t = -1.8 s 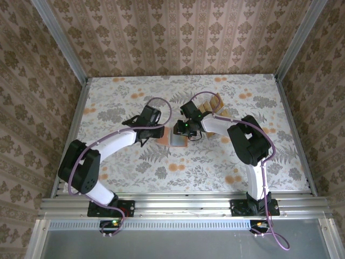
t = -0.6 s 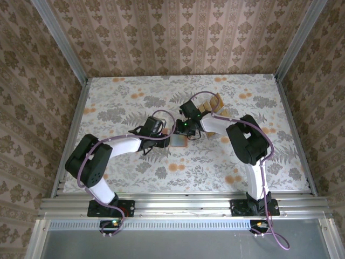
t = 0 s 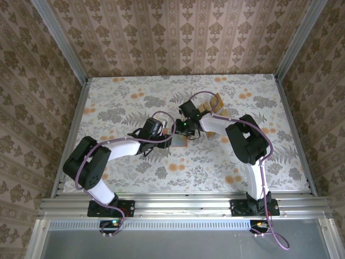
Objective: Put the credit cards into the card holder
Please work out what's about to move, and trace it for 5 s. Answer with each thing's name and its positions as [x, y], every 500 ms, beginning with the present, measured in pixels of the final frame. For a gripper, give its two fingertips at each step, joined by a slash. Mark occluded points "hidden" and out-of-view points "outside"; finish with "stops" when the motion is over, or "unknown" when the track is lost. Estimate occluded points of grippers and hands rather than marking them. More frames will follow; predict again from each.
robot's left gripper: [160, 137]/[169, 139] [163, 138]/[171, 141] [162, 138]/[170, 141] [162, 138]/[170, 141] [162, 138]/[170, 141] [162, 138]/[170, 141] [162, 138]/[170, 141] [158, 133]/[169, 135] [139, 126]/[156, 126] [132, 124]/[150, 122] [133, 128]/[150, 125]
robot's right gripper: [173, 132]/[178, 133] [173, 131]/[178, 132] [173, 131]/[178, 132] [175, 126]/[182, 128] [176, 129]/[182, 131] [175, 129]/[181, 131] [174, 131]/[180, 133] [169, 130]/[175, 132] [160, 127]/[166, 128] [152, 131]/[158, 132] [150, 135]/[159, 136]

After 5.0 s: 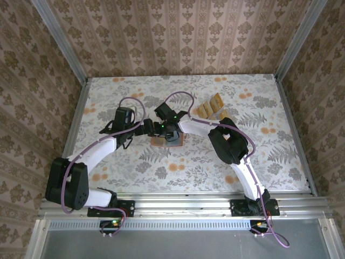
gold credit card: hidden [210, 129] [210, 129] [210, 129] [210, 129] [210, 129] [210, 129] [210, 129] [210, 129] [209, 128] [204, 124]
robot's left gripper: [133, 128]/[150, 124] [137, 130]/[153, 126] [141, 131]/[157, 128] [145, 132]/[161, 130] [147, 134]/[164, 132] stops
robot's right gripper: [150, 135]/[159, 136] [159, 132]/[168, 133] [175, 112]/[193, 114] [199, 120]/[210, 122] [206, 127]/[213, 127] [207, 127]/[213, 126] [206, 126]/[213, 125] [206, 129]/[212, 127] [206, 129]/[209, 128] [207, 129]/[207, 128] [205, 127]/[205, 127]

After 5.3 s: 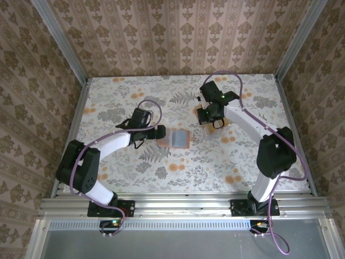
gold credit card: [201, 119] [187, 125] [181, 127] [181, 129] [182, 132] [183, 134] [178, 133] [176, 134] stops
robot's left gripper: [145, 132]/[162, 132] [146, 131]/[164, 134] [144, 133]/[161, 137] [144, 136]/[161, 140] stops
robot's right gripper: [203, 120]/[203, 120] [189, 128]/[189, 128] [182, 127]/[183, 128] [180, 131]/[180, 131] [181, 136]/[181, 136] [185, 136]/[186, 136] [180, 133]/[180, 133] [177, 136]/[177, 136] stops

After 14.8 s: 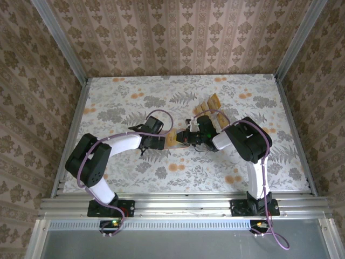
robot's right gripper: [174, 139]/[174, 139] [171, 137]/[175, 139] [170, 136]/[177, 138] [172, 136]/[181, 139] [182, 136]/[182, 136] [181, 138]/[181, 138] [178, 139]/[178, 139] [181, 138]/[182, 138] [180, 137]/[180, 137] [176, 139]/[176, 139] [176, 139]/[176, 139]

